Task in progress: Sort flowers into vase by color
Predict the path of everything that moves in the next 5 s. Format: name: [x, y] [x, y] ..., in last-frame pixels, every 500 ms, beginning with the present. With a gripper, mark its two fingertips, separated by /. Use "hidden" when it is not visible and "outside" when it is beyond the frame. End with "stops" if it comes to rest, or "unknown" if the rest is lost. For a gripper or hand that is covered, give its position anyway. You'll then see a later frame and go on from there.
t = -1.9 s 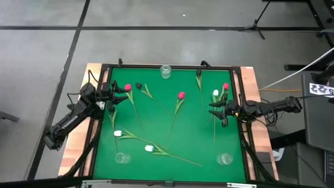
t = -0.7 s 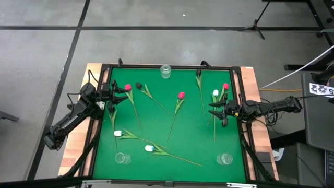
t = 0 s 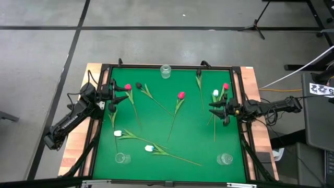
robot's left gripper: [129, 90]/[129, 97] [129, 89]/[128, 93] [128, 87]/[128, 88] [124, 86]/[122, 86] [123, 94]/[124, 93] [117, 104]/[122, 104] [117, 117]/[123, 118] [112, 127]/[118, 127] [109, 127]/[115, 126] [110, 123]/[116, 121] [112, 124]/[116, 123]
robot's right gripper: [209, 110]/[209, 105] [213, 98]/[212, 96] [215, 92]/[215, 91] [214, 94]/[214, 93] [213, 95]/[213, 93] [212, 96]/[213, 94] stops

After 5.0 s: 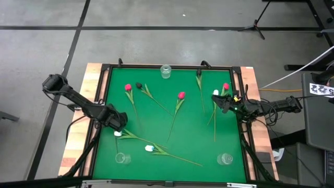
black tulip: [113, 124] [114, 124] [122, 112] [130, 99] [128, 103] [120, 116] [112, 126] [103, 135] [96, 143] [95, 146] [95, 150]
robot's left gripper: [112, 124]/[116, 123] [114, 122]/[115, 122] [121, 116]/[122, 116] [129, 99]/[130, 99] [141, 107]/[141, 108] [122, 129]/[122, 129] [114, 144]/[114, 145] [113, 154]/[113, 154] [104, 145]/[104, 146] [109, 145]/[109, 146] [101, 155]/[100, 155]

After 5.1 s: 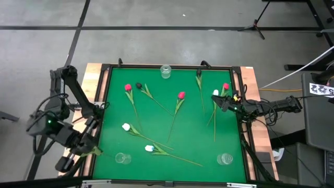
black tulip: [94, 150] [106, 148] [111, 146] [114, 146] [114, 150] [116, 153] [120, 151] stops
robot's left gripper: [102, 155]/[102, 155] [112, 152]/[112, 152] [115, 149]/[115, 149] [118, 147]/[118, 148] [117, 153]/[117, 154] [119, 155]/[118, 157] [122, 151]/[120, 156] [122, 147]/[118, 156] [119, 118]/[120, 126] [117, 86]/[119, 90] [109, 70]/[112, 72]

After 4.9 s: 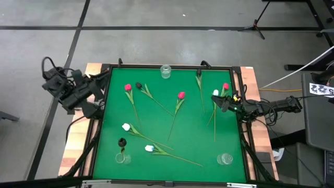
robot's left gripper: [110, 72]/[112, 73] [102, 71]/[100, 75] [90, 89]/[82, 98] [126, 68]/[129, 71] [135, 80]/[140, 82] [134, 93]/[139, 94] [131, 102]/[136, 102] [132, 106]/[137, 106] [131, 106]/[136, 105] [132, 105]/[137, 105] [133, 106]/[133, 105]

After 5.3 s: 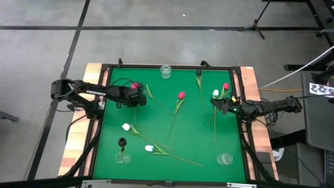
pink tulip: [135, 102] [141, 81] [147, 60] [153, 50] [158, 45] [161, 48] [163, 51] [164, 54] [165, 57] [161, 61] [158, 62]
robot's left gripper: [137, 104]/[137, 104] [144, 89]/[144, 89] [152, 64]/[152, 64] [158, 55]/[158, 55] [160, 49]/[160, 49] [163, 50]/[163, 50] [165, 52]/[165, 52] [166, 55]/[166, 55] [166, 59]/[167, 60] [165, 59]/[168, 62] [162, 56]/[167, 61]

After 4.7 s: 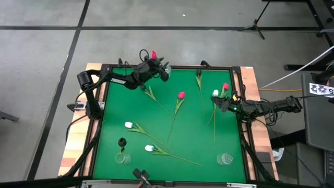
black tulip: [154, 99] [154, 99] [154, 99] [154, 99] [154, 99] [154, 99] [154, 99] [153, 100] [153, 101] [150, 101] [146, 97]
robot's left gripper: [165, 58]/[169, 62] [160, 56]/[165, 61] [155, 61]/[160, 65] [149, 74]/[154, 78] [157, 91]/[158, 97] [160, 97]/[159, 104] [159, 98]/[157, 104] [157, 98]/[156, 103] [155, 101]/[155, 102] [152, 102]/[152, 102] [150, 100]/[150, 100]

